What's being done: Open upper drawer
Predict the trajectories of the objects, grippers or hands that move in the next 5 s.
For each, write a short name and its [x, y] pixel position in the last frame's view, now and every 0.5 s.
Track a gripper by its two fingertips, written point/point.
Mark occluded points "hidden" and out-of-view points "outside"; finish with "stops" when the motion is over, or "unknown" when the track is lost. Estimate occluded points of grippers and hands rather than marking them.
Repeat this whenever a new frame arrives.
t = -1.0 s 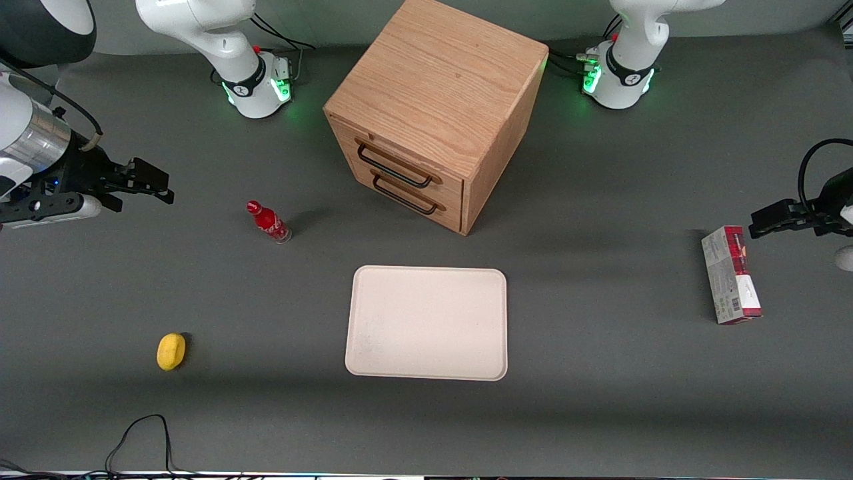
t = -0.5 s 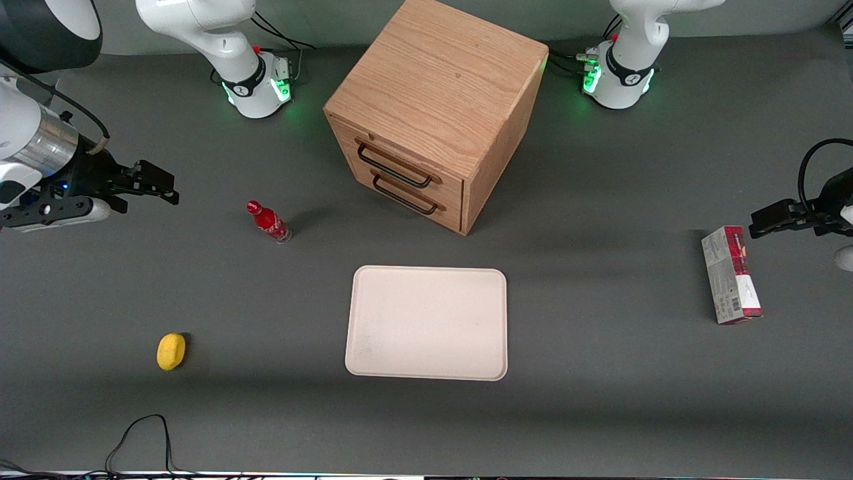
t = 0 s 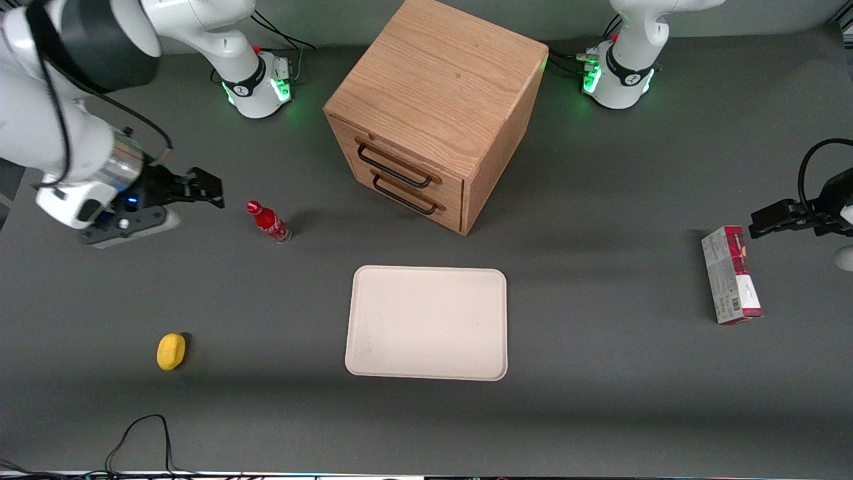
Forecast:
wooden upper drawer with black handle: [429, 116] [429, 116] [429, 116] [429, 116] [429, 116] [429, 116] [426, 120] [417, 134] [406, 151] [396, 166] [386, 180]
gripper: [178, 218]/[224, 204] [291, 234]/[329, 208] [355, 211]/[382, 176] [362, 208]/[385, 172] [369, 204]/[392, 168] [377, 202]/[397, 166] [373, 212]/[392, 176] [361, 229]/[382, 194] [347, 249]/[371, 215] [333, 265]/[360, 232] [321, 281]/[350, 249]

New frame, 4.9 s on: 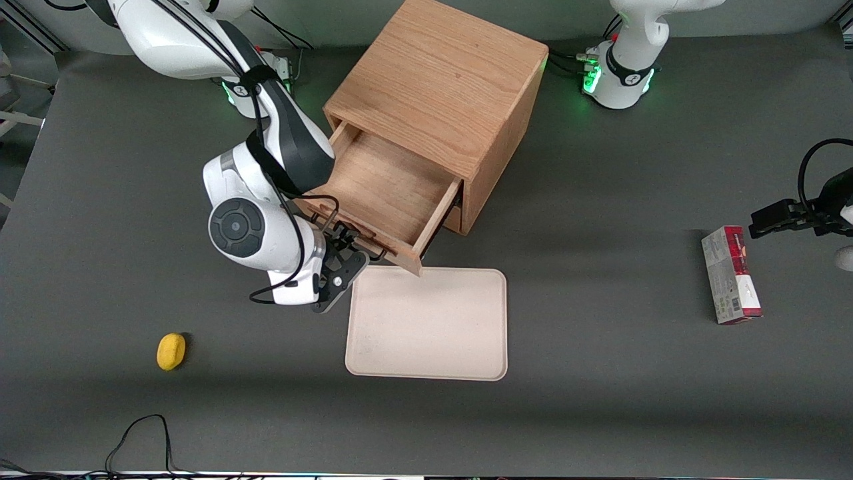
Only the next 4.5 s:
wooden upper drawer with black handle: [388, 177] [380, 189] [373, 198] [369, 205] stops
gripper: [324, 278]/[352, 246] [311, 291]/[342, 259] [303, 300]/[334, 269] [295, 309]/[327, 279] [292, 312]/[325, 282] [291, 312]/[324, 282] [276, 298]/[310, 267] [197, 280]/[237, 250] [159, 241]/[204, 227] [136, 225]/[182, 220]

